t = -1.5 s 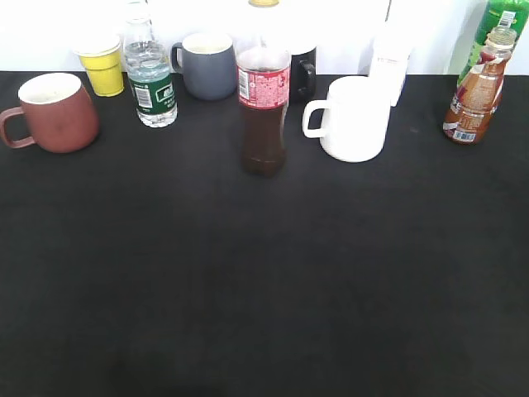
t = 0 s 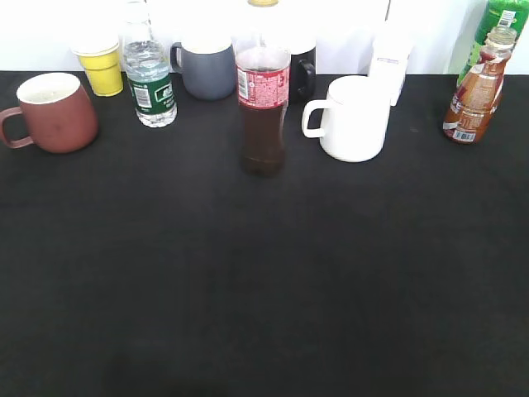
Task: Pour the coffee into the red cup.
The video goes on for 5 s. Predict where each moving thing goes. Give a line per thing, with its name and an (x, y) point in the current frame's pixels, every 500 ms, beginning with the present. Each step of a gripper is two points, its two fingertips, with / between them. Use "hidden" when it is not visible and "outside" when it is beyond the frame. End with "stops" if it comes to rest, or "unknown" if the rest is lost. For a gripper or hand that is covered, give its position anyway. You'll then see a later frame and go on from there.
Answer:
red mug: (54, 112) (53, 112) (52, 112) (51, 112) (48, 112) (48, 105) (73, 131) (109, 164) (117, 170) stops
robot's left gripper: outside outside outside outside/(8, 128) (4, 122)/(16, 121) (13, 105)/(17, 106) (24, 101)/(28, 102) (86, 129)/(90, 131) (88, 132)/(92, 135) (88, 132)/(92, 135) (88, 127)/(92, 130)
robot's right gripper: outside outside outside outside outside outside outside outside outside (479, 119)/(527, 120) (459, 101)/(503, 103)

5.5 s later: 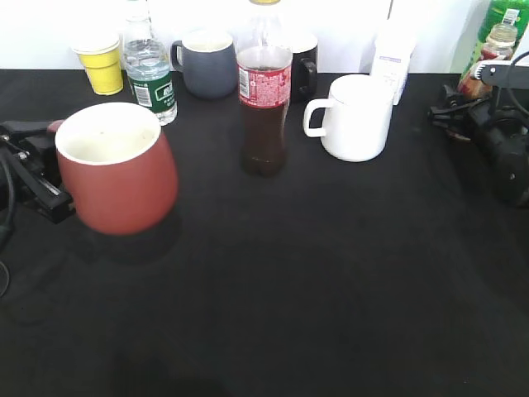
red mug: (117, 167) (122, 177) (127, 188) (138, 204) (154, 222) (158, 228) (161, 240) (165, 245) stops
brown coffee bottle: (479, 88) (404, 79) (328, 71) (271, 74) (246, 88) (242, 95) (239, 106) stops
robot's left gripper: (88, 127)/(92, 130) (87, 127)/(92, 131) (104, 137)/(109, 141) (133, 155)/(137, 160) (138, 159)/(142, 165) (139, 170)/(143, 175) (144, 177)/(149, 183) (152, 182)/(157, 188) stops
robot's right gripper: (449, 95)/(486, 97) (469, 85)/(510, 84) (320, 119)/(361, 101) (225, 111)/(263, 81) (230, 125)/(254, 75) (232, 116)/(246, 61) (238, 115)/(240, 60) (239, 111)/(237, 57) stops

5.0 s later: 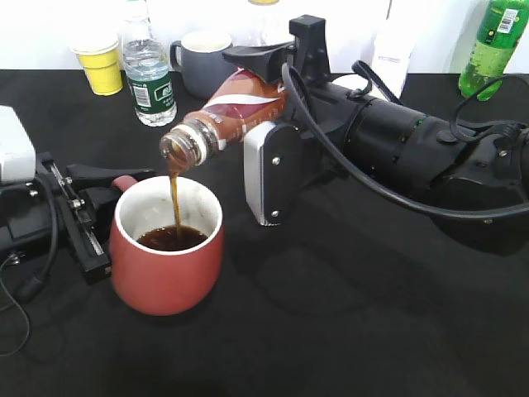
brown coffee bottle: (236, 109) (236, 109) (236, 110) (236, 110) (236, 110) (236, 110) (235, 110) (234, 109) (234, 109) (232, 107) (235, 93)
robot's right gripper: (239, 109)/(236, 55) (239, 108)/(236, 55) (239, 107)/(235, 54) (239, 105)/(234, 52) (239, 105)/(234, 52) (239, 104)/(234, 52) (239, 101)/(233, 48) (239, 100)/(232, 48) (239, 100)/(232, 48) (239, 96)/(231, 44) (236, 97)/(234, 42)

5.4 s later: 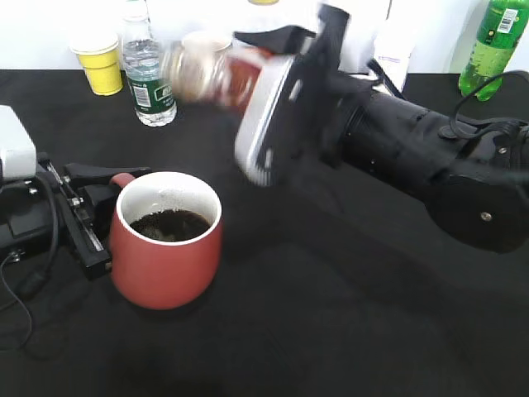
red mug: (165, 239) (147, 190) (54, 126) (56, 111) (57, 106) stops
brown coffee bottle: (238, 81) (271, 73) (303, 103) (313, 94) (316, 92) (317, 92) (317, 92) (369, 90) (503, 104) (506, 101) (480, 93)
robot's left gripper: (149, 178)/(153, 183) (116, 148)/(122, 151) (3, 106)/(12, 107) (13, 94)/(21, 94) (17, 95)/(25, 94) (14, 96)/(31, 96) (6, 110)/(27, 109) (11, 128)/(37, 131) (69, 131)/(94, 138) (68, 126)/(92, 132) (68, 126)/(92, 132)
robot's right gripper: (225, 98)/(245, 42) (227, 109)/(267, 81) (254, 146)/(293, 117) (260, 138)/(301, 113) (266, 133)/(307, 110) (266, 133)/(307, 109) (266, 133)/(307, 109) (299, 123)/(342, 107) (505, 90)/outside (442, 99)/(477, 97) (423, 108)/(460, 104)

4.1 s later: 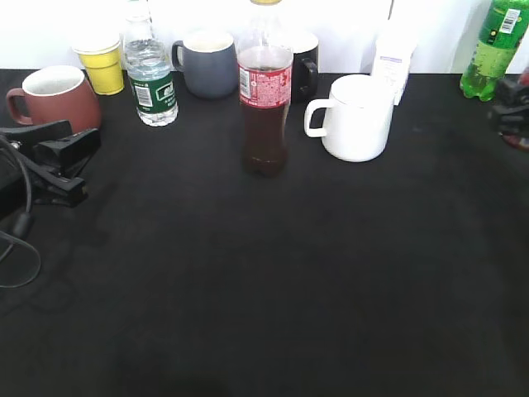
brown coffee bottle: (527, 108) (502, 100) (476, 92) (455, 85) stops
robot's left gripper: (69, 130)/(94, 137) (68, 126)/(92, 132) (68, 126)/(92, 132) (71, 144)/(95, 151) (12, 221)/(41, 227) outside outside stops
robot's right gripper: (503, 91)/outside (435, 102)/(470, 99) (428, 107)/(465, 103) (465, 136)/(508, 134) (474, 218)/(522, 211) outside outside stops

